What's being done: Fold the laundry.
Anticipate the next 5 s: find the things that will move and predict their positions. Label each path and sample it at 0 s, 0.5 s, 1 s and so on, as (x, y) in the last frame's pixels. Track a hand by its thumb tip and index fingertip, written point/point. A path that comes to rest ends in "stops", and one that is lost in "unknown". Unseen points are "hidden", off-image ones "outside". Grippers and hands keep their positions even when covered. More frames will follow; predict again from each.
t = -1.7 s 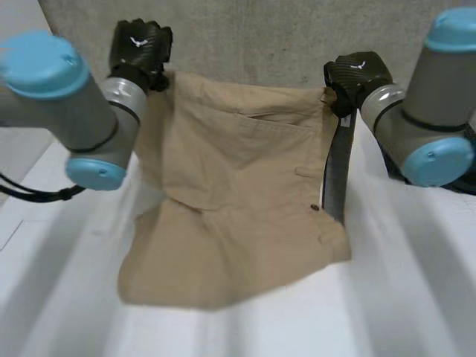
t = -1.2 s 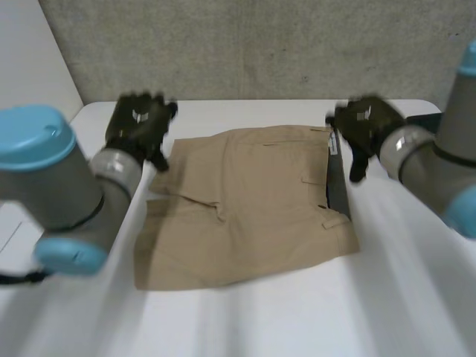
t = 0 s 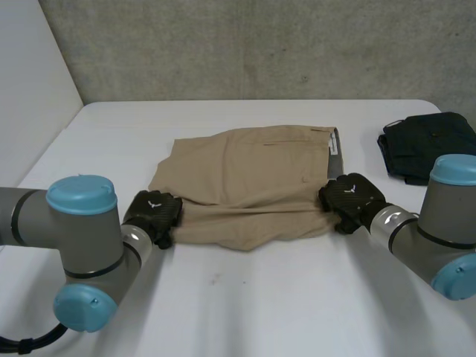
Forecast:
khaki shorts: (247, 186) (251, 199) (256, 203) (263, 198) (271, 189) (271, 193) (270, 191) (320, 207) (283, 213) stops
left robot hand: (168, 243)/(178, 219) (138, 229)/(153, 204) (151, 196)/(164, 173) (188, 158)/(197, 138) (200, 149)/(211, 121) (184, 155)/(202, 90) (177, 222)/(191, 156) (175, 210)/(188, 140) (189, 166)/(199, 90) (206, 177)/(220, 103) (223, 188)/(241, 117)
right robot hand: (339, 228)/(324, 207) (370, 221)/(352, 201) (377, 213)/(360, 193) (369, 202)/(356, 180) (370, 184)/(358, 151) (373, 176)/(363, 118) (361, 233)/(356, 203) (426, 204)/(407, 177) (271, 247)/(221, 204) (299, 230)/(259, 180) (327, 213)/(298, 156)

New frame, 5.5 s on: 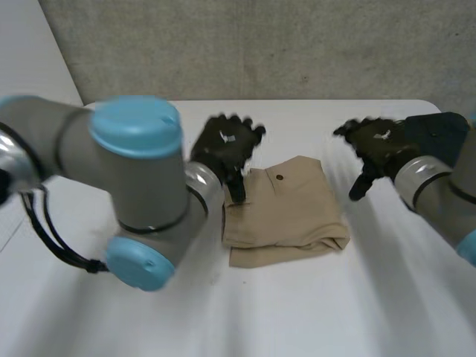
khaki shorts: (283, 213) (283, 213) (283, 213) (280, 209) (278, 205) (290, 193) (358, 147) (378, 157) (378, 157) (376, 158) (372, 156)
left robot hand: (239, 199)/(263, 130) (237, 191)/(264, 115) (234, 182)/(266, 100) (233, 184)/(265, 101) (232, 185)/(264, 103) (232, 186)/(263, 105) (232, 188)/(263, 106) (232, 189)/(261, 109) (233, 202)/(261, 123) (232, 200)/(258, 121) (233, 203)/(257, 126)
right robot hand: (354, 196)/(336, 132) (340, 220)/(328, 161) (326, 243)/(320, 190) (315, 237)/(305, 190) (305, 231)/(291, 190) (310, 211)/(295, 175) (382, 134)/(375, 98) (445, 121)/(439, 67) (424, 155)/(396, 122) (413, 177)/(385, 145) (394, 176)/(374, 151)

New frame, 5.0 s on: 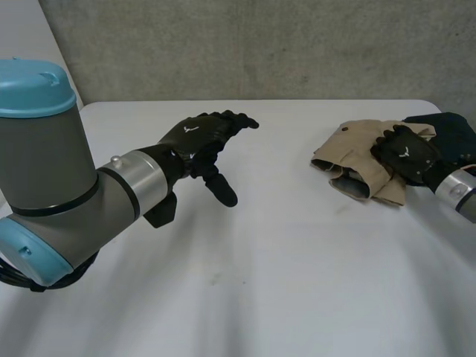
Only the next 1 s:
khaki shorts: (372, 156) (409, 86) (424, 121)
right robot hand: (394, 176)/(374, 151) (451, 80)/(437, 45) (452, 132)/(441, 100)

